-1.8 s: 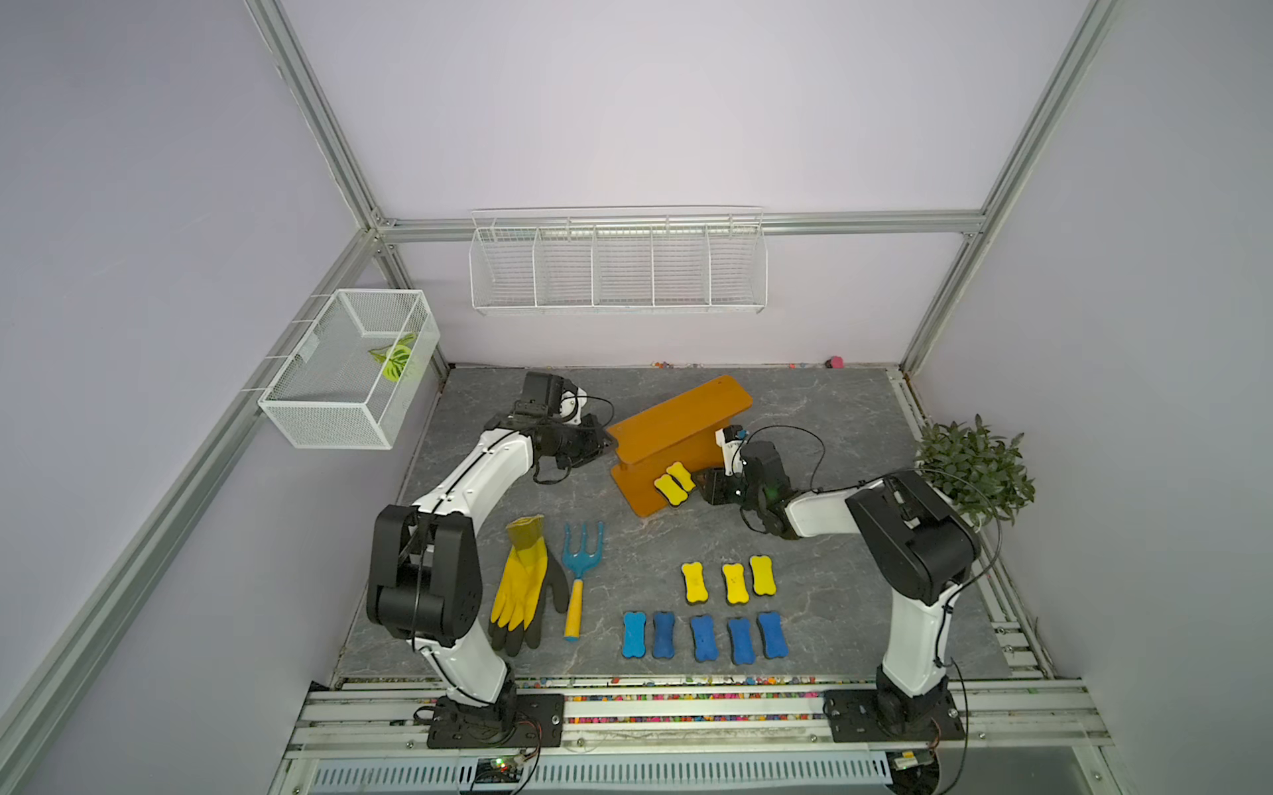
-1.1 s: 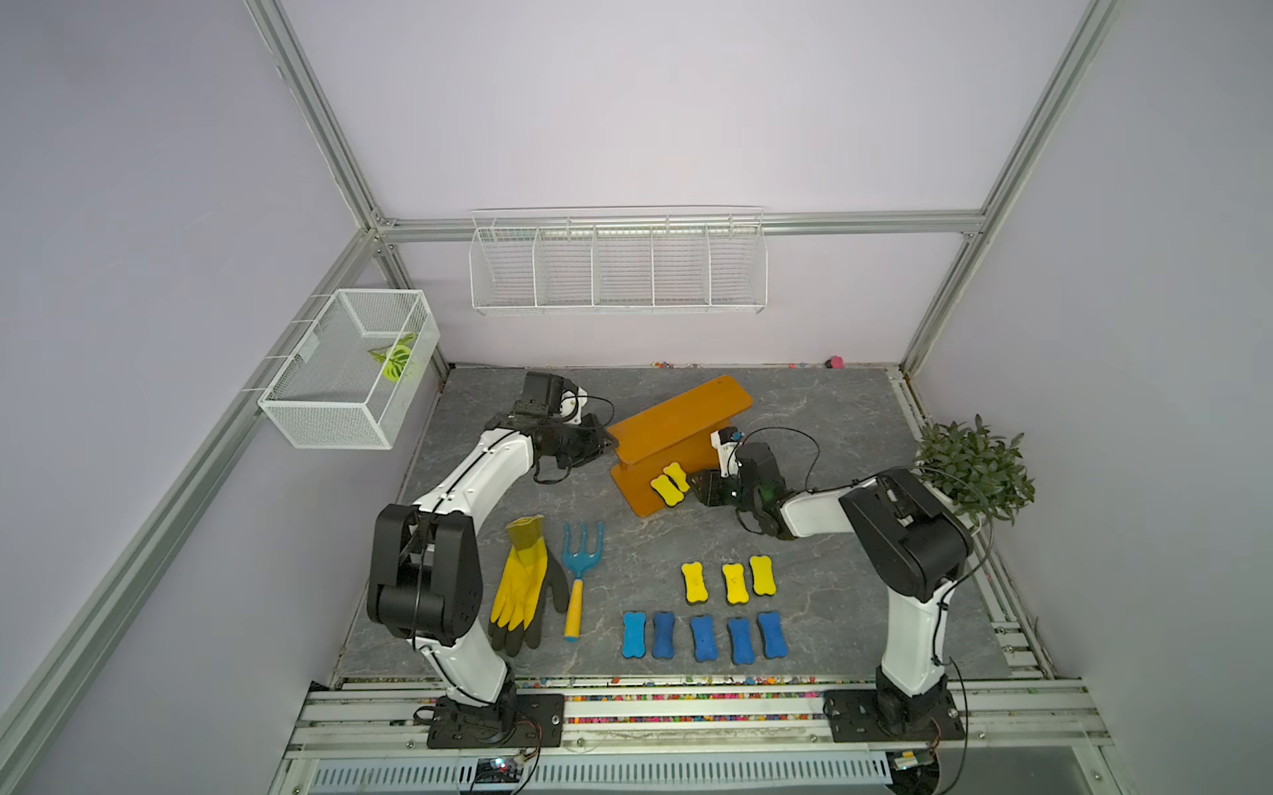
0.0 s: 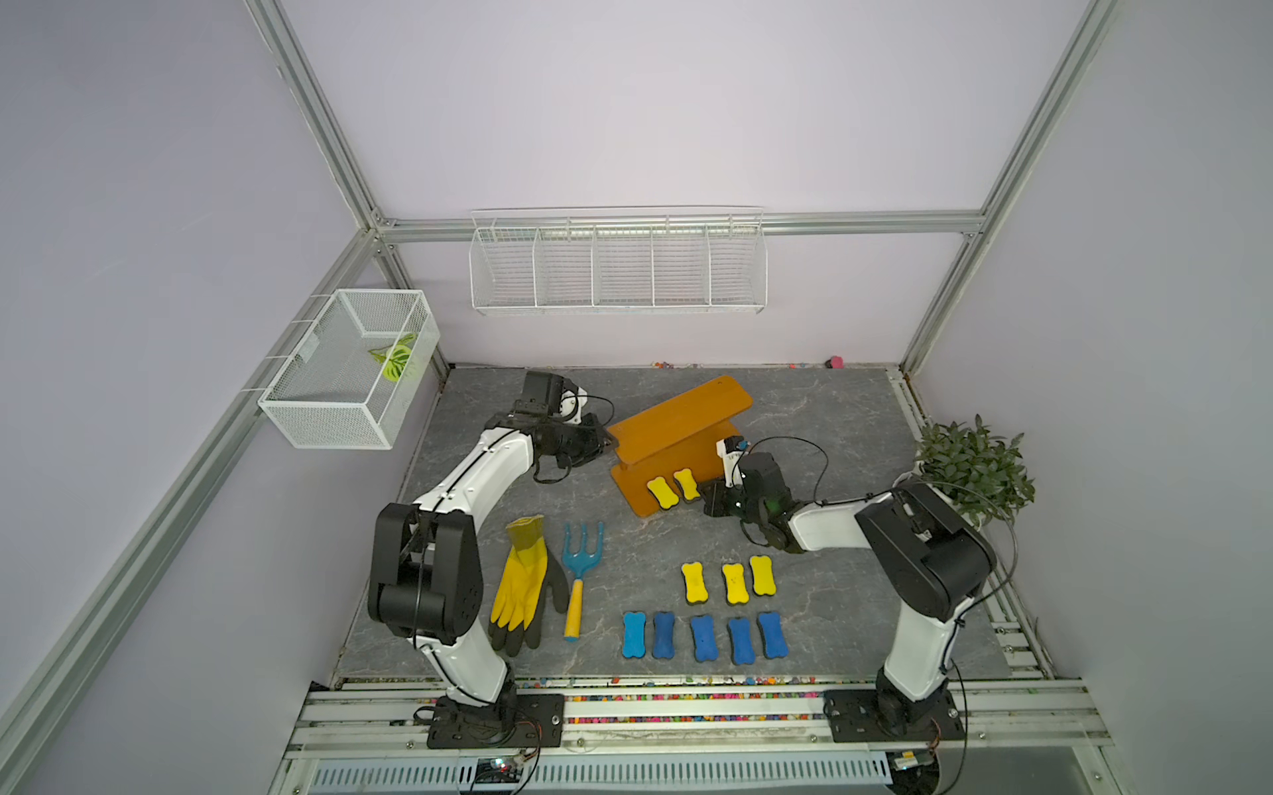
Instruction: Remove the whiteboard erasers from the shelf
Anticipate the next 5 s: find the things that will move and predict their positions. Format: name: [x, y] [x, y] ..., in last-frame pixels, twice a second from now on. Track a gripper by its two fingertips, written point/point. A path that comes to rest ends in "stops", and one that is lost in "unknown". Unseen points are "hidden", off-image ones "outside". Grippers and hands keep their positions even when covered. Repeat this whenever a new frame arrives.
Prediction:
yellow whiteboard eraser: [686, 483] [683, 504] [666, 543] [662, 558] [662, 576] stops
robot's right gripper: [698, 487]/[699, 487] [705, 500]/[706, 500] [680, 540]/[682, 540] [674, 556]/[675, 556] [673, 580]/[679, 577] [667, 587]/[677, 584] [660, 589]/[670, 585] [665, 545]/[677, 541] [672, 485]/[684, 482] stops

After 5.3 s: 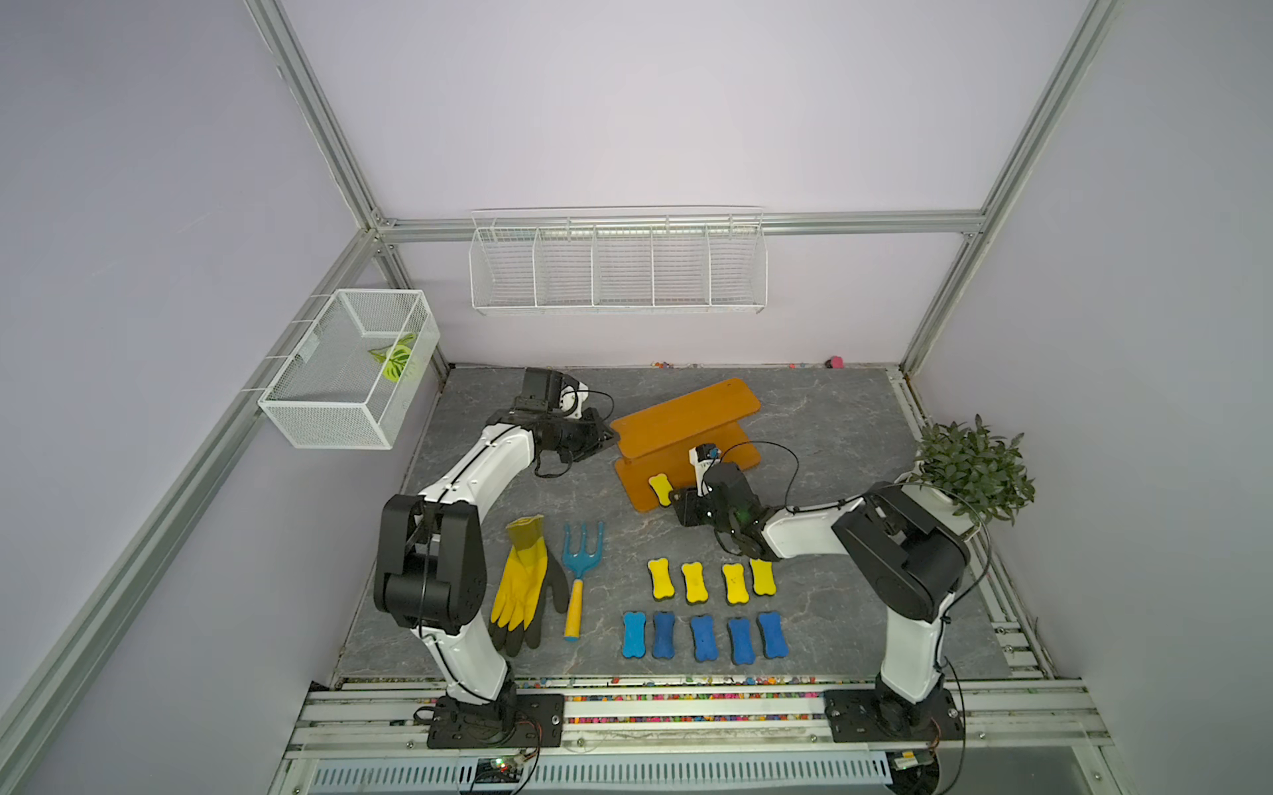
yellow whiteboard eraser: [662, 489] [660, 487] [656, 487] [651, 490] [638, 502] [634, 541] [630, 559] [630, 569] stops
robot's left gripper: [613, 442]/[618, 439] [612, 442]/[618, 439] [612, 442]/[618, 439] [611, 442]/[617, 439] [605, 442]/[612, 437] [599, 442]/[607, 437] [599, 445]/[607, 440] [599, 445]/[607, 440] [598, 445]/[606, 441] [595, 445]/[603, 441] [578, 443]/[586, 438]
robot's right gripper: [670, 494]/[683, 493] [665, 492]/[678, 491] [664, 492]/[670, 492] [661, 495]/[663, 494] [650, 502]/[651, 502] [643, 537]/[645, 536] [639, 556]/[640, 555] [638, 576]/[645, 572] [634, 586]/[644, 580] [632, 578]/[642, 571] [611, 550]/[623, 540]

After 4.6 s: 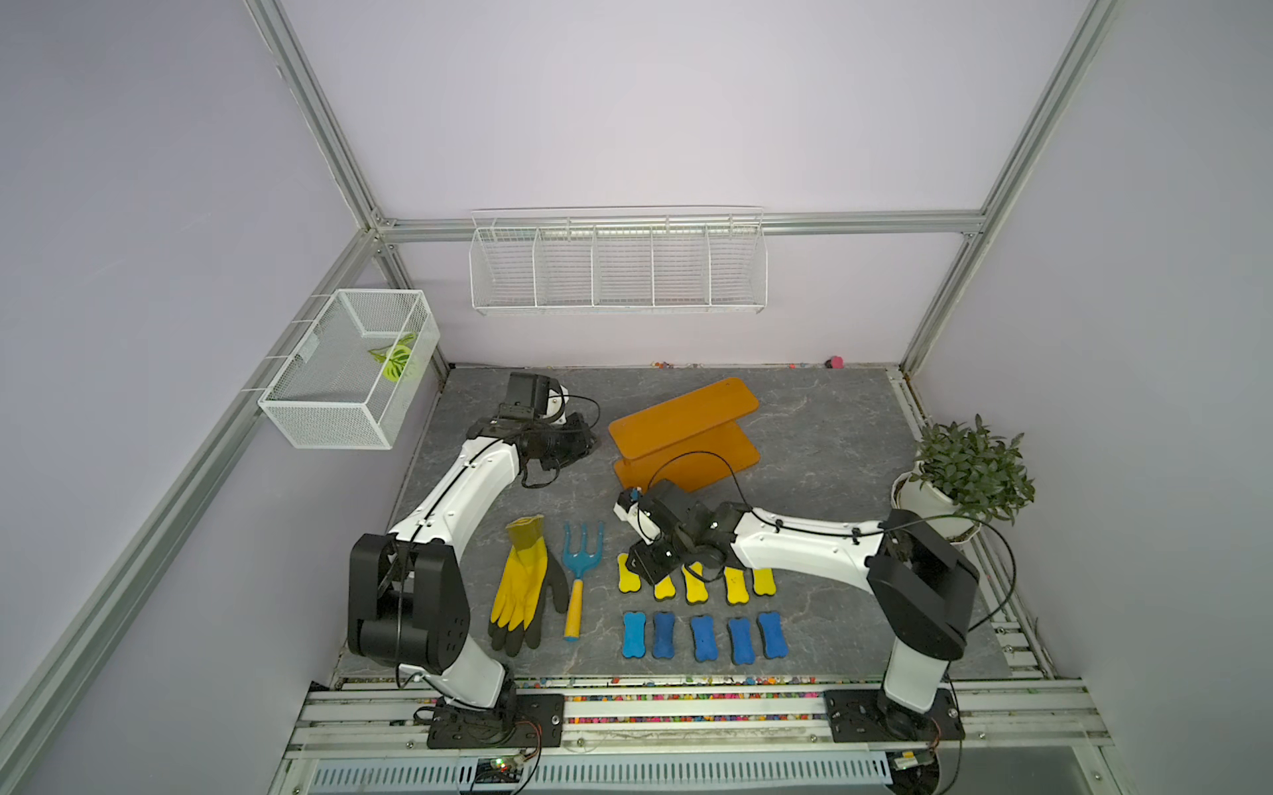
robot's right gripper: [628, 567]/[638, 560] [613, 555]/[625, 544] [614, 561]/[627, 549] [616, 566]/[629, 555] [616, 571]/[629, 559] [647, 482]/[664, 472] [718, 396]/[745, 393] [730, 399]/[757, 397] [732, 399]/[757, 398] [723, 414]/[746, 412] [718, 420]/[742, 417]

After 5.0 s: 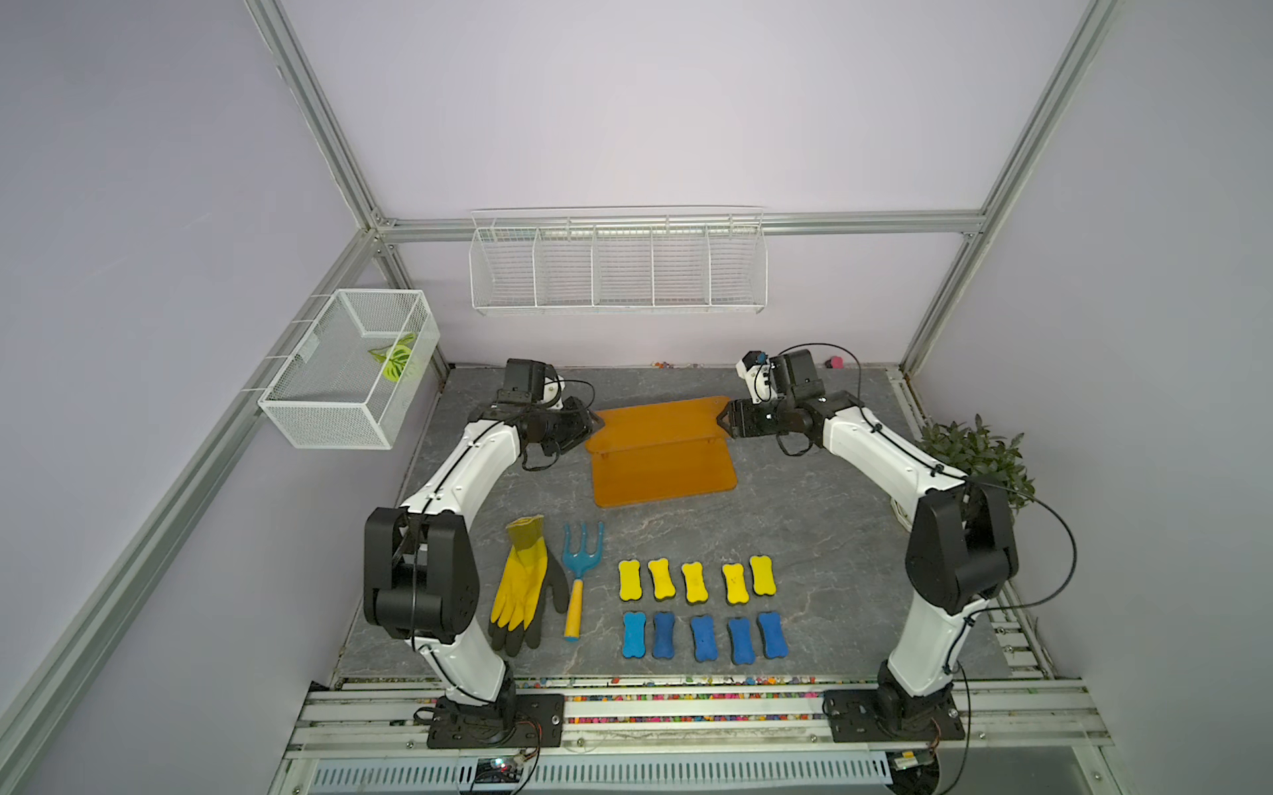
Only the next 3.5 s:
robot's left gripper: [588, 435]/[603, 424] [582, 435]/[600, 422] [605, 436]/[621, 426] [551, 438]/[597, 421] [508, 503]/[550, 504] [487, 472]/[535, 467] stops
robot's right gripper: [718, 420]/[742, 417] [716, 404]/[740, 403] [723, 421]/[747, 421] [765, 428]/[810, 425] [819, 503]/[868, 500] [825, 463]/[873, 464] [820, 472]/[868, 472] [819, 473]/[866, 473]

